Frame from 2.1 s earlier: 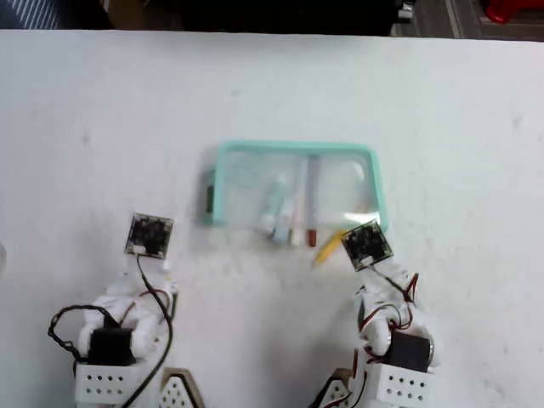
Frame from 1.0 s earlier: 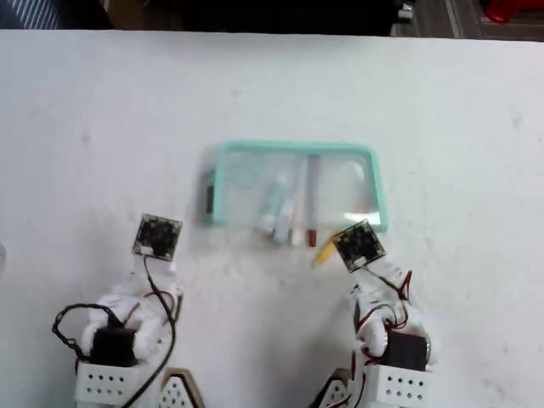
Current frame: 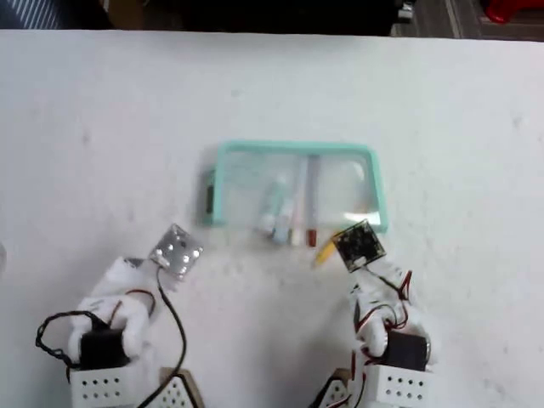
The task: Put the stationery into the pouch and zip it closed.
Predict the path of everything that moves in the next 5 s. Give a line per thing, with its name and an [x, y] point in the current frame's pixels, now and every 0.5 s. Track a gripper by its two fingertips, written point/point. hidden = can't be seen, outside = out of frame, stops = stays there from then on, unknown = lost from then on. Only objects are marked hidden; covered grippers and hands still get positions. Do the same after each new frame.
translucent teal zipper pouch: [299, 187] [299, 187] [299, 187] [299, 187] [299, 187] [299, 187] [299, 187] [299, 187] [303, 182] [309, 176] [313, 172]
left gripper: [148, 259]/[153, 263] [137, 234]/[143, 237] [127, 209]/[133, 211] [112, 201]/[119, 202] [94, 205]/[101, 204] [76, 208]/[83, 207] [73, 210]/[80, 208] [73, 211]/[81, 210] [74, 209]/[82, 208] [76, 206]/[82, 205] [77, 204]/[83, 202]
right gripper: [354, 263]/[360, 260] [354, 263]/[360, 260] [354, 263]/[360, 260] [335, 254]/[342, 249] [305, 238]/[313, 231] [275, 222]/[285, 214] [219, 212]/[234, 197] [174, 201]/[195, 180] [177, 200]/[197, 178] [193, 201]/[209, 180] [207, 202]/[220, 183]

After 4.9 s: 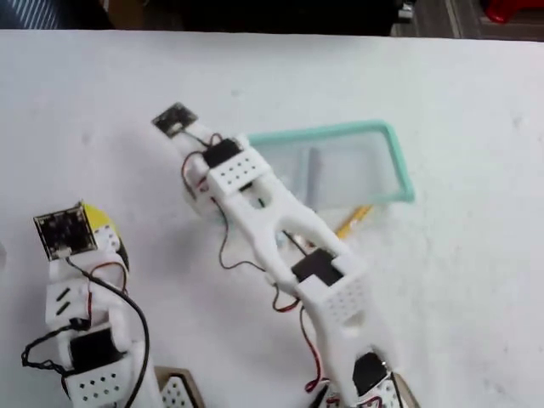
translucent teal zipper pouch: [313, 172] [313, 173] [313, 176] [339, 136] [320, 142] [282, 144] [256, 162] [237, 166] [229, 183] [203, 205] [200, 208]
left gripper: [77, 204]/[83, 202] [77, 204]/[83, 202] [79, 204]/[85, 202] [92, 199]/[106, 196] [120, 207]/[146, 204] [148, 204]/[180, 207] [136, 208]/[171, 214] [123, 216]/[158, 222] [134, 212]/[170, 221] [134, 200]/[171, 208] [136, 212]/[173, 219]
right gripper: [205, 202]/[219, 182] [213, 200]/[222, 188] [214, 200]/[221, 191] [264, 84]/[271, 79] [284, 35]/[293, 31] [244, 28]/[257, 23] [201, 47]/[217, 39] [203, 64]/[218, 54] [194, 70]/[209, 61] [150, 103]/[164, 95] [140, 145]/[151, 135]

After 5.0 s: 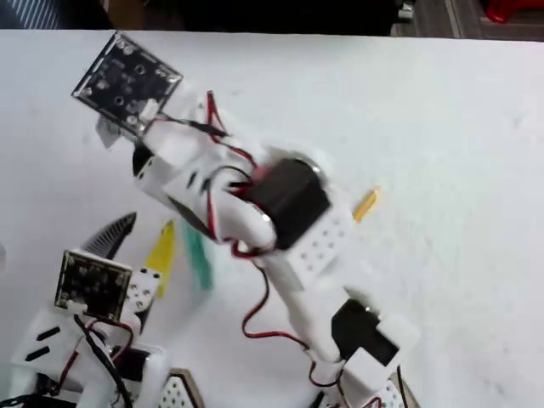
translucent teal zipper pouch: [200, 208] [207, 214] [211, 218] [216, 214] [228, 229] [233, 247] [217, 245] [210, 174] [187, 191] [163, 209] [158, 224]
left gripper: [136, 212]/[173, 219] [153, 224]/[208, 242] [170, 217]/[223, 241] [170, 209]/[206, 228] [125, 211]/[167, 222] [104, 200]/[144, 214] [152, 186]/[182, 204] [151, 210]/[187, 222] [160, 208]/[189, 220] [169, 205]/[190, 219] [151, 208]/[178, 223]
right gripper: [140, 145]/[151, 135] [159, 138]/[170, 129] [151, 140]/[162, 132] [149, 154]/[161, 145] [161, 202]/[172, 191] [169, 227]/[180, 213] [158, 156]/[172, 139] [156, 76]/[167, 69] [161, 118]/[172, 110] [165, 160]/[176, 152] [172, 189]/[183, 181]

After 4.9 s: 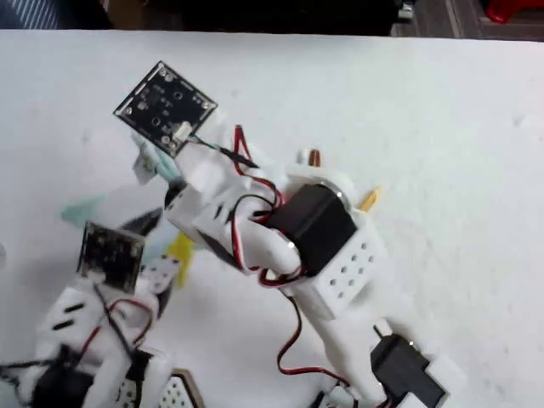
translucent teal zipper pouch: [151, 219] [185, 241] [182, 206] [220, 197] [217, 185] [211, 186] [223, 193] [238, 200] [253, 207] [240, 187] [231, 192]
left gripper: [162, 207]/[187, 224] [104, 212]/[140, 219] [69, 208]/[105, 211] [74, 211]/[109, 211] [103, 212]/[129, 214] [126, 217]/[152, 222] [139, 216]/[166, 222] [149, 215]/[178, 220] [160, 213]/[190, 218] [156, 219]/[224, 248] [173, 192]/[229, 207]
right gripper: [171, 187]/[182, 178] [178, 197]/[190, 189] [181, 127]/[194, 119] [197, 99]/[211, 91] [192, 109]/[205, 102] [174, 114]/[185, 107] [183, 121]/[195, 113] [200, 128]/[212, 121] [217, 136]/[229, 128] [199, 99]/[210, 93] [189, 112]/[201, 105]

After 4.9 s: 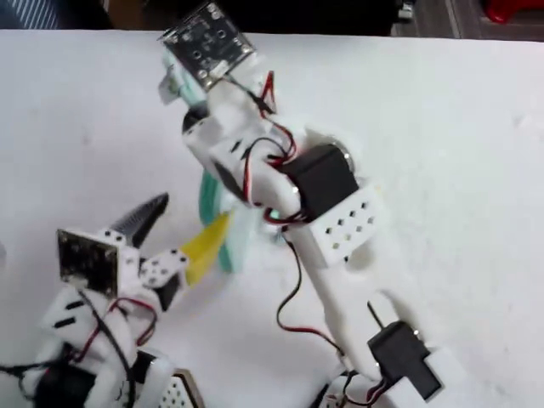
translucent teal zipper pouch: [232, 191] [226, 194] [208, 170] [203, 162] [199, 155] [193, 152] [190, 155] [191, 152] [206, 142] [243, 143] [269, 178]
left gripper: [167, 193]/[230, 212] [196, 189]/[223, 190] [178, 181]/[196, 178] [175, 180]/[191, 177] [172, 180]/[188, 177] [169, 180]/[184, 177] [169, 181]/[184, 177] [178, 181]/[201, 182] [170, 182]/[206, 188] [143, 186]/[188, 195] [153, 199]/[220, 231]
right gripper: [190, 111]/[201, 105] [186, 115]/[198, 108] [237, 131]/[263, 121] [221, 134]/[252, 122] [201, 136]/[236, 124] [178, 138]/[216, 124] [162, 143]/[196, 129] [171, 135]/[194, 126] [199, 109]/[211, 103] [234, 114]/[243, 104] [262, 201]/[264, 182]

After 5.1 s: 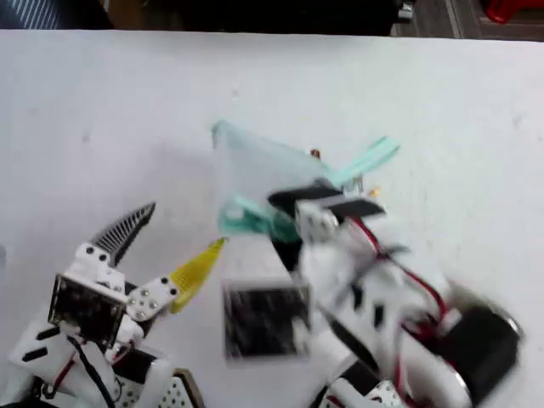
translucent teal zipper pouch: [274, 184] [275, 204] [276, 223] [273, 231] [268, 231] [263, 231] [249, 213] [244, 195] [253, 193] [259, 193] [265, 196]
left gripper: [155, 202]/[226, 238] [182, 208]/[244, 254] [209, 213]/[262, 270] [219, 220]/[261, 273] [218, 227]/[248, 266] [218, 235]/[235, 260] [207, 220]/[224, 236] [206, 207]/[225, 215] [218, 210]/[234, 216] [222, 209]/[238, 217] [228, 210]/[244, 219]
right gripper: [268, 218]/[269, 198] [255, 233]/[253, 214] [242, 247]/[238, 231] [233, 252]/[228, 235] [225, 250]/[220, 232] [217, 248]/[213, 229] [214, 233]/[221, 184] [224, 186]/[255, 120] [219, 173]/[258, 134] [205, 198]/[238, 175] [207, 207]/[234, 189]

